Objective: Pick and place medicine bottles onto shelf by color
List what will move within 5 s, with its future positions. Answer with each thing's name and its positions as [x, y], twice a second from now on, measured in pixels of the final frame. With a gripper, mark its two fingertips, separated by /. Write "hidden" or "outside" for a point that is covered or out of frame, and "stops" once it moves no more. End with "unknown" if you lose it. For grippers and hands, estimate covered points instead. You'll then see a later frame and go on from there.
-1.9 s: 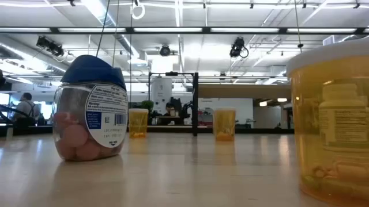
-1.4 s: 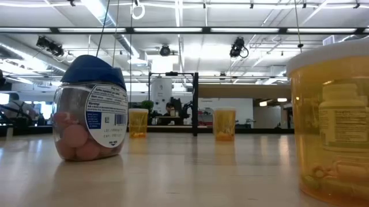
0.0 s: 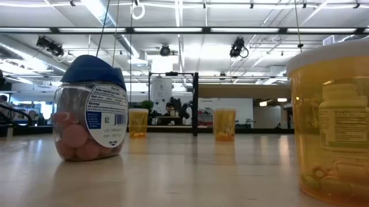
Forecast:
robot's left gripper: outside outside outside outside [137, 46]/[141, 37] [138, 89]/[139, 83] [140, 105]/[141, 103] [142, 105]/[143, 104] [139, 111]/[138, 110] [135, 121]/[134, 121] [140, 120]/[135, 122]
robot's right gripper: outside outside outside outside [238, 31]/[241, 40] [242, 27]/[248, 45] stops

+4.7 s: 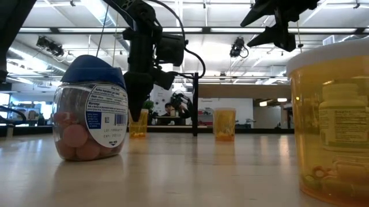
amber pill bottle with white cap: [138, 123] [137, 123] [137, 120] [154, 117] [173, 128] stops
robot's left gripper: [136, 121]/[134, 121] [140, 120]/[135, 122] [130, 120]/[126, 120] [151, 86]/[148, 84] [167, 46]/[167, 43] [183, 39]/[183, 30] [218, 50]/[214, 39] [220, 86]/[222, 80] [225, 93]/[229, 89] [224, 108]/[228, 108] [225, 114]/[227, 114]
robot's right gripper: [243, 26]/[249, 45] [243, 26]/[249, 45] [243, 26]/[248, 45] [243, 26]/[249, 45] [243, 26]/[248, 45] [250, 40]/[254, 59] [299, 21]/[301, 48] [309, 8]/[312, 39] [301, 1]/[308, 33] outside/[301, 27] outside/[306, 24]

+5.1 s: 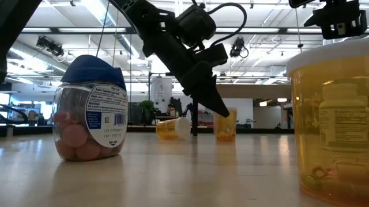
amber pill bottle with white cap: [225, 124] [229, 121] [241, 102] [225, 84] [210, 66] [208, 76] [209, 80] stops
robot's left gripper: [225, 114]/[227, 115] [226, 114]/[227, 114] [239, 94]/[242, 92] [235, 49]/[239, 45] [208, 61]/[213, 59] [206, 76]/[212, 75] [206, 76]/[212, 75] [206, 76]/[212, 75] [201, 54]/[207, 53] [192, 19]/[197, 10] [186, 5]/outside
robot's right gripper: outside/[306, 24] outside/[306, 24] outside/[306, 24] outside/[305, 23] outside/[305, 23] outside/[303, 21] outside/[303, 21] outside/[303, 21] outside/[293, 22] [303, 26]/[308, 52] [326, 63]/[322, 86]

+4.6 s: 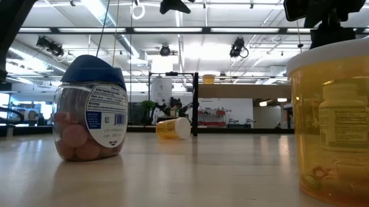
white medicine bottle: [344, 117] [344, 117] [344, 117] [344, 117] [337, 111] [287, 87] [229, 54] [221, 60] [212, 70] [212, 71] [213, 72]
robot's left gripper: [190, 12]/[194, 1] [183, 7]/outside [166, 18]/[168, 4] [162, 12]/outside [163, 13]/outside [163, 13]/outside [162, 9]/outside [160, 10]/outside stops
robot's right gripper: [308, 28]/[311, 54] [327, 70]/[324, 94] [343, 88]/[334, 106] [338, 96]/[334, 111] [343, 96]/[338, 105] [290, 62]/[289, 70] [228, 49]/[235, 54] [219, 55]/[225, 58] [211, 63]/[217, 65] [212, 67]/[218, 69] [210, 66]/[220, 69]

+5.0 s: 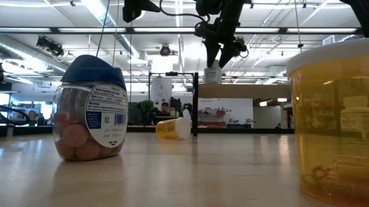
small white medicine bottle: [357, 120] [357, 120] [357, 120] [357, 120] [357, 120] [357, 120] [357, 120] [343, 108] [320, 87] [297, 67] [287, 62]
robot's left gripper: [159, 12]/outside [160, 11]/outside [165, 6]/outside [162, 2]/outside [162, 0]/outside outside outside outside outside outside outside
robot's right gripper: [210, 66]/[220, 69] [218, 52]/[229, 57] [239, 45]/[250, 49] [287, 52]/[300, 55] [337, 77]/[359, 78] [338, 92]/[365, 93] [345, 102]/outside [347, 105]/[368, 106] [329, 78]/[344, 80] [292, 54]/[305, 56] [272, 52]/[282, 53]

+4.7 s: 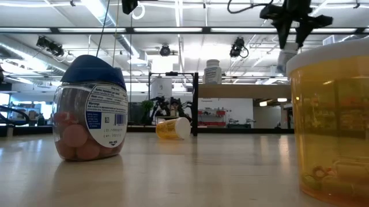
small white medicine bottle: [288, 59] [286, 64] [285, 70] [284, 75] [284, 79] stops
robot's left gripper: outside [158, 1]/outside [157, 5]/outside [157, 4]/outside outside outside outside outside outside outside outside
robot's right gripper: [281, 49]/[293, 51] [272, 62]/[282, 62] [278, 67]/[288, 67] [277, 69]/[287, 69] [276, 74]/[287, 73] [275, 74]/[289, 73] [272, 60]/[290, 62] [255, 30]/[272, 40] outside outside outside

